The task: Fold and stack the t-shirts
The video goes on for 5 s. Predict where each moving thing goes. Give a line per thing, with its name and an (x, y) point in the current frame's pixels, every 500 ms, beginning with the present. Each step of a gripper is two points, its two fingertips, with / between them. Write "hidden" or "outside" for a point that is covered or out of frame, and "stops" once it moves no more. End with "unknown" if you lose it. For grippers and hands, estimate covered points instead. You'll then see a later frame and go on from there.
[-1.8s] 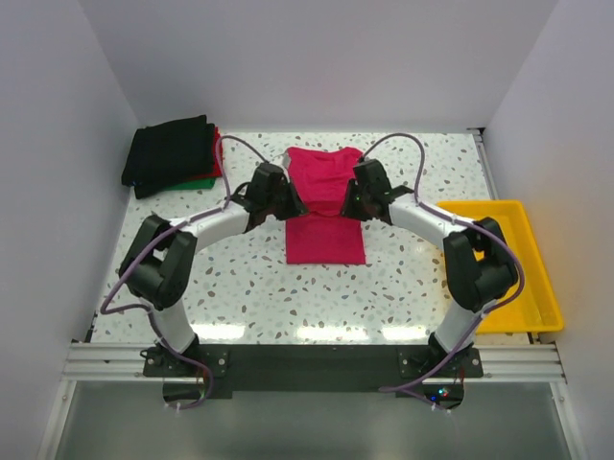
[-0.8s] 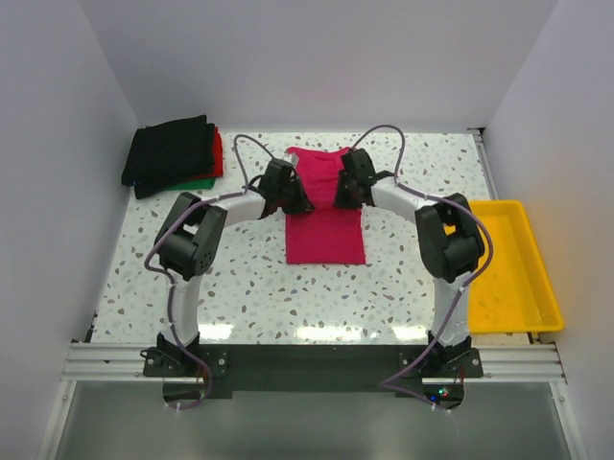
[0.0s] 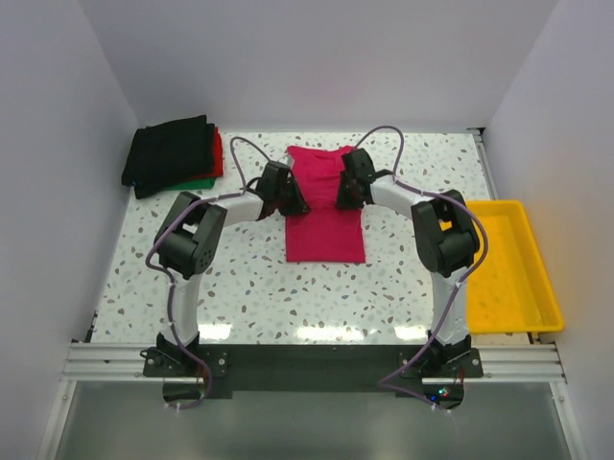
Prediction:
crimson pink t-shirt: (324, 204) (323, 204) (323, 204) (322, 207) (313, 221) (311, 224) (311, 224) (311, 224) (310, 226) (305, 236) (305, 236)
robot's left gripper: (307, 209)/(308, 209) (301, 207)/(304, 206) (295, 204)/(298, 203) (291, 210)/(293, 210) (281, 229)/(283, 229) (274, 227)/(280, 225) (284, 239)/(286, 238) (279, 230)/(281, 229) (278, 225)/(281, 224) (272, 233)/(275, 233) (259, 225)/(270, 222)
robot's right gripper: (338, 205)/(343, 206) (347, 195)/(353, 196) (352, 202)/(357, 203) (354, 211)/(359, 212) (362, 234)/(367, 235) (356, 252)/(361, 253) (348, 265)/(353, 266) (349, 271)/(354, 271) (348, 274)/(353, 275) (335, 295)/(340, 295) (342, 290)/(357, 291)

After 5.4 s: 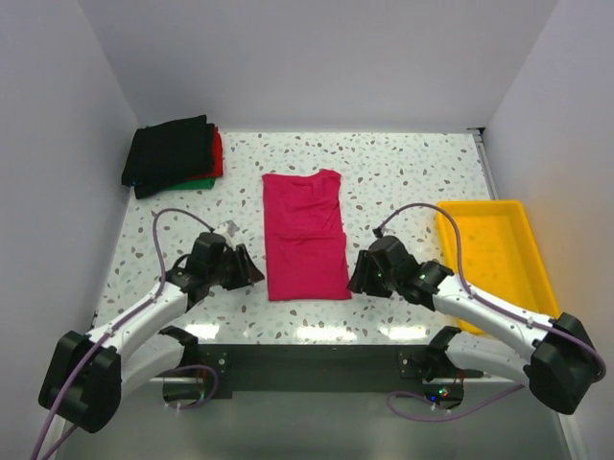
crimson pink t-shirt: (305, 236) (305, 236) (305, 236) (305, 236) (306, 240) (307, 240) (308, 237) (308, 226) (307, 213) (307, 200) (307, 196)
robot's left gripper: (253, 279)/(263, 276) (263, 299)/(272, 297) (267, 299)/(275, 297) (271, 298)/(275, 297) (273, 301)/(273, 301) (272, 310)/(272, 310) (276, 282)/(276, 282) (278, 228)/(278, 228) (279, 176)/(279, 176) (273, 173)/(273, 173) (263, 162)/(270, 157)
robot's right gripper: (348, 286)/(362, 288) (346, 291)/(356, 293) (346, 295)/(355, 297) (343, 293)/(351, 294) (346, 296)/(347, 296) (353, 304)/(353, 304) (353, 280)/(353, 280) (346, 225)/(346, 225) (340, 175)/(340, 175) (337, 167)/(338, 168) (340, 150)/(349, 158)

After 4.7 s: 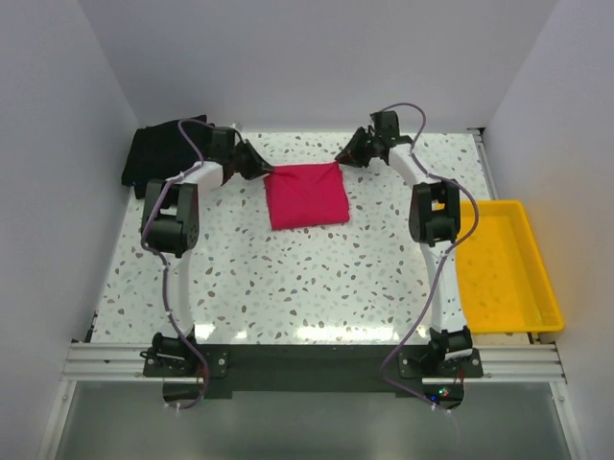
crimson pink t-shirt: (307, 196) (307, 196) (307, 196) (307, 196) (307, 196) (307, 196) (306, 196) (289, 186) (238, 160) (218, 152) (209, 140)
robot's left gripper: (273, 169)/(273, 169) (266, 154)/(269, 151) (284, 196)/(284, 196) (279, 204)/(279, 204) (257, 194)/(269, 187) (262, 199)/(276, 192) (275, 196)/(280, 194) (267, 177)/(268, 177) (221, 133)/(222, 133) (206, 119)/(206, 119) (198, 107)/(198, 107)
robot's right gripper: (337, 158)/(340, 161) (337, 154)/(346, 161) (318, 178)/(326, 182) (332, 184)/(340, 189) (332, 177)/(342, 183) (338, 163)/(352, 170) (341, 183)/(354, 189) (329, 236)/(342, 239) (337, 243)/(350, 244) (337, 246)/(350, 247) (335, 241)/(348, 242)

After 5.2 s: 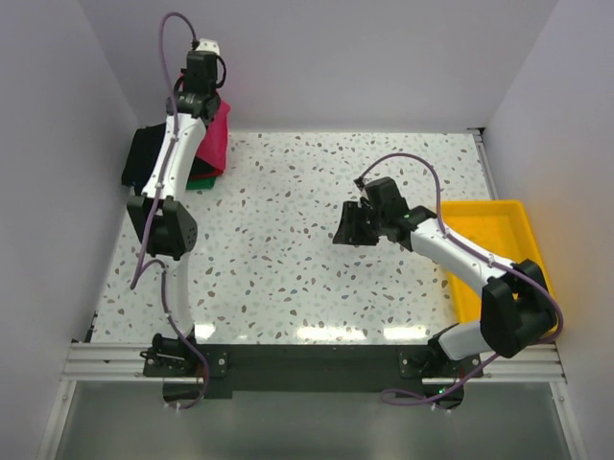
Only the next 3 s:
crimson pink t-shirt: (203, 131) (188, 115) (180, 124) (170, 139) (166, 147) stops
robot's left gripper: (191, 99)/(192, 99) (172, 85)/(172, 85) (150, 99)/(151, 99) (131, 126)/(153, 119) (176, 147)/(197, 138) (259, 199)/(283, 199) (270, 217)/(293, 220)
robot's right gripper: (334, 241)/(347, 241) (332, 241)/(345, 241) (328, 241)/(340, 241) (325, 242)/(339, 242) (328, 230)/(342, 230) (344, 216)/(359, 216) (356, 221)/(373, 221)

